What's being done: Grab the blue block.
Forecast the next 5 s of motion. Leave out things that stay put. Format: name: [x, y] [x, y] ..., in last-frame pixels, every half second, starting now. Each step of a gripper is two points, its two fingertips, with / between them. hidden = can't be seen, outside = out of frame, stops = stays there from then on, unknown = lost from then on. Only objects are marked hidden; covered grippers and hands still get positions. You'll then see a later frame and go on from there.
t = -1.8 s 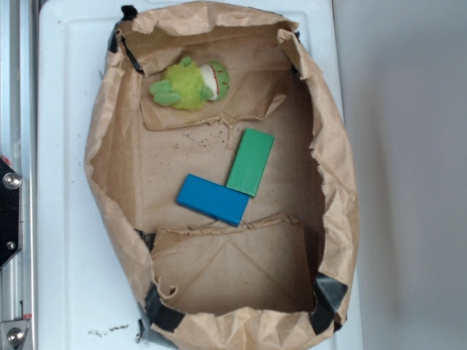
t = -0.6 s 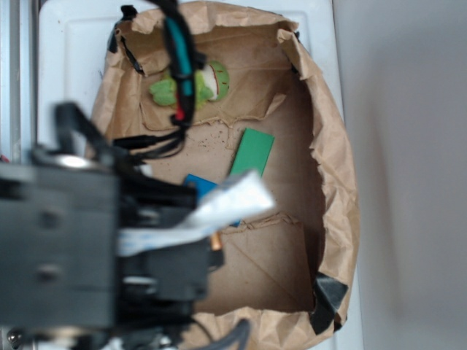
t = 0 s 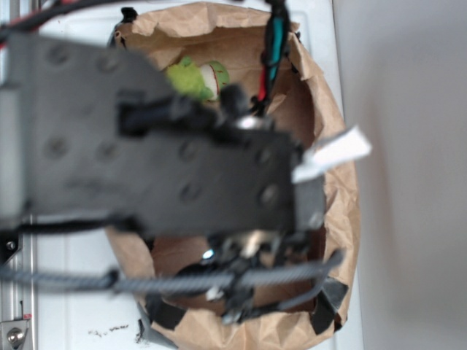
black robot gripper: [235, 252]/[247, 153] [249, 233]/[251, 135] [236, 215]/[240, 124] [214, 204]/[223, 118] [194, 202]/[209, 118] [179, 206]/[201, 124] [165, 210]/[192, 129] [166, 215]/[195, 137] [162, 223]/[194, 146] [160, 235]/[195, 158] [174, 235]/[206, 159]

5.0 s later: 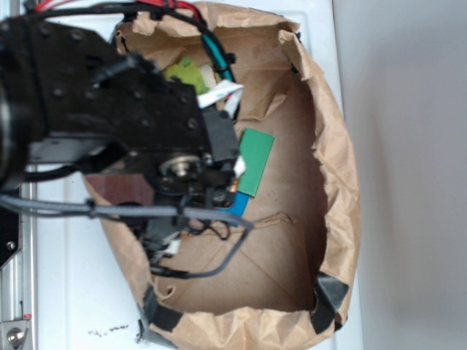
blue block: [212, 200] [212, 200] [212, 200] [213, 198] [212, 197] [211, 200] [214, 201] [223, 203] [232, 205] [261, 157] [259, 138]
green block: [250, 163] [250, 163] [250, 163] [251, 160] [252, 157] [252, 157] [253, 157] [253, 156] [253, 155] hidden [253, 152]
black robot gripper: [174, 235]/[206, 159] [183, 234]/[212, 160] [192, 234]/[219, 160] [192, 232]/[218, 161] [191, 226]/[214, 168] [197, 216]/[212, 180] [202, 217]/[216, 182] [212, 219]/[224, 185] [221, 222]/[232, 187] [245, 176]/[252, 136] [239, 159]/[243, 116]

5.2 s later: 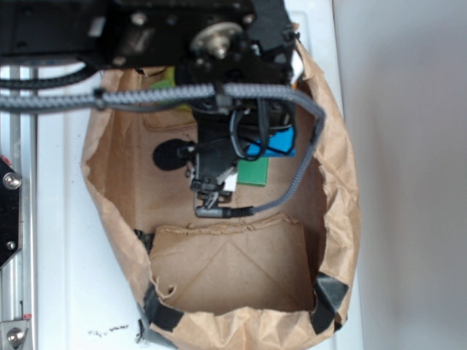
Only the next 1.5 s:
blue block: [249, 135] [216, 132] [184, 128] hidden
black robot gripper: [228, 157]/[231, 112] [196, 156]/[200, 106] [164, 155]/[168, 101] [153, 198]/[157, 142]

